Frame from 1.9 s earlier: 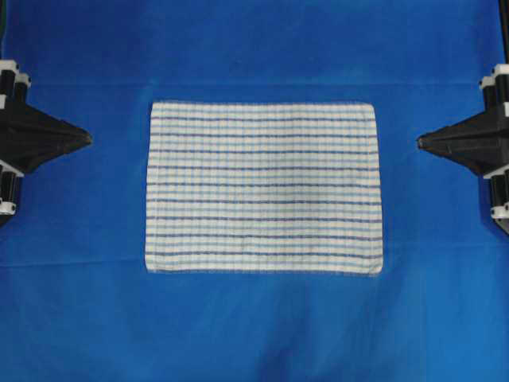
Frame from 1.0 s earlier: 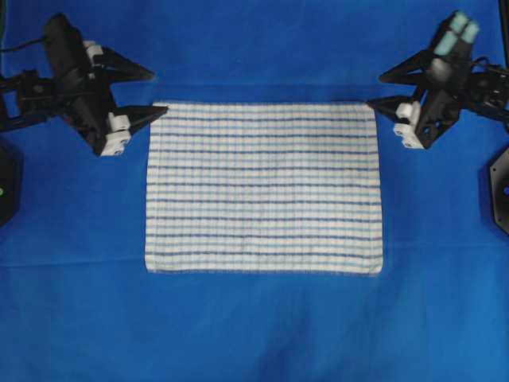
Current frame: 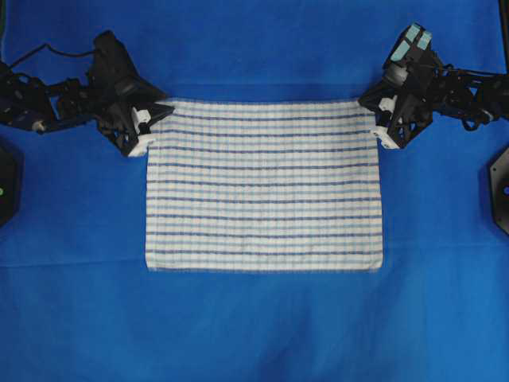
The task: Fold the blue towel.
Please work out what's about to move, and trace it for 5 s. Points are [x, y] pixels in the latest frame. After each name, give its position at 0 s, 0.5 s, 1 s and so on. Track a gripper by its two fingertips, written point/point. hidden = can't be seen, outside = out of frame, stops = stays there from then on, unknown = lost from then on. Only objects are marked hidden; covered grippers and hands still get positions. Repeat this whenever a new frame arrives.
blue-striped white towel: [263, 185] [263, 183] [264, 194] [264, 212] [262, 223] [262, 228] stops
robot's left gripper: [167, 100]/[173, 111] [169, 106]/[170, 109] [171, 126]/[172, 130] [167, 199]/[167, 203] [154, 255]/[153, 259] [161, 261]/[160, 265] [167, 235]/[160, 279] [166, 169]/[171, 214] [157, 163]/[164, 206] [155, 192]/[156, 197] [154, 194]/[154, 198]
robot's right gripper: [363, 108]/[371, 95] [362, 97]/[370, 85] [365, 119]/[372, 105] [366, 188]/[369, 173] [374, 242]/[374, 225] [375, 255]/[375, 238] [371, 267]/[371, 223] [367, 198]/[377, 158] [367, 200]/[378, 162] [369, 189]/[373, 175] [366, 188]/[370, 173]

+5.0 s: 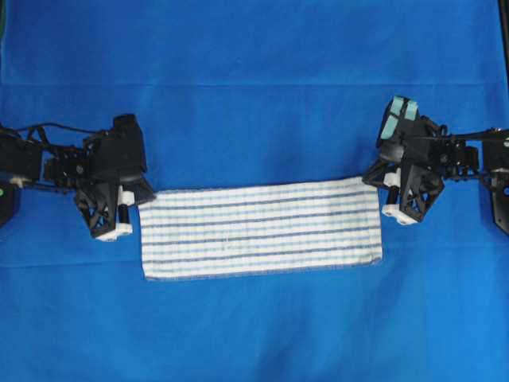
blue-striped white towel: [260, 229] [264, 199] [275, 177] [295, 157] [316, 137] [312, 138] [303, 143] [293, 148] [291, 149] [280, 150] [278, 150]
robot's left gripper: [154, 194]/[154, 198] [152, 180]/[152, 184] [173, 190]/[173, 194] [247, 235]/[247, 240] [316, 253]/[315, 258] [362, 262]/[361, 267] [319, 253]/[319, 258] [266, 250]/[266, 254] [265, 247]/[265, 257] [217, 223]/[217, 262] [211, 121]/[215, 162]
robot's right gripper: [366, 188]/[370, 173] [376, 168]/[380, 151] [374, 131]/[381, 116] [369, 46]/[380, 33] [335, 8]/outside [361, 12]/outside [328, 27]/[339, 14] [271, 27]/[280, 14] [270, 28]/[279, 15] [278, 36]/[301, 1] [329, 97]/[345, 53]

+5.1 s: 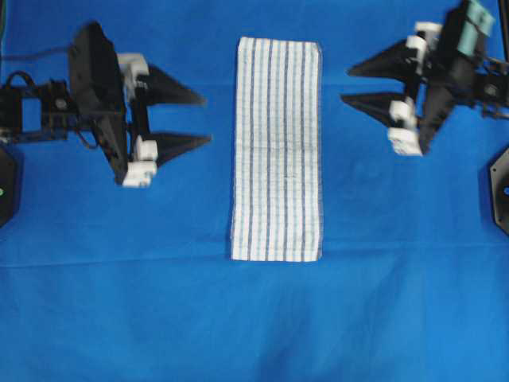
blue-striped white towel: [278, 150] [278, 150] [278, 150] [278, 150] [278, 149] [278, 148] [278, 146] [278, 171] [277, 195] [276, 199] [276, 202]
robot's left gripper: [206, 101]/[212, 144] [202, 88]/[211, 134] [229, 24]/[252, 64] [236, 17]/[260, 51] [248, 30]/[257, 41] [255, 37]/[257, 40] [253, 30]/[255, 34] [249, 101]/[250, 105] [247, 203]/[247, 207] [242, 237]/[242, 242] [241, 235]/[240, 243]
robot's right gripper: [340, 111]/[353, 66] [348, 119]/[362, 70] [328, 57]/[355, 20] [306, 56]/[331, 25] [310, 52]/[321, 38] [313, 53]/[321, 42] [317, 46]/[326, 35] [315, 107]/[322, 93] [317, 197]/[319, 180] [316, 234]/[316, 217] [314, 237]/[314, 220]

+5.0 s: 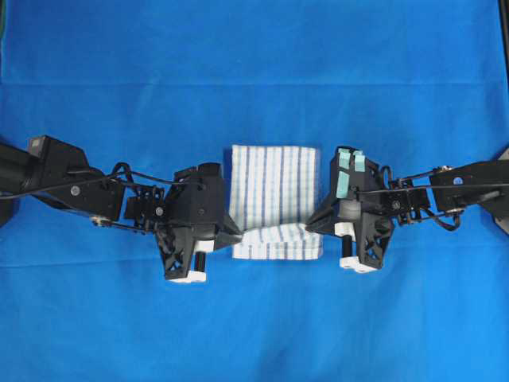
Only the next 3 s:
robot's left gripper: [240, 235]/[240, 242] [233, 214]/[228, 259] [178, 183]/[168, 237] [99, 130]/[93, 185] [72, 125]/[70, 176] stops
robot's right gripper: [313, 237]/[314, 220] [312, 254]/[314, 206] [346, 218]/[344, 161] [416, 171]/[418, 113] [425, 177]/[428, 124] stops

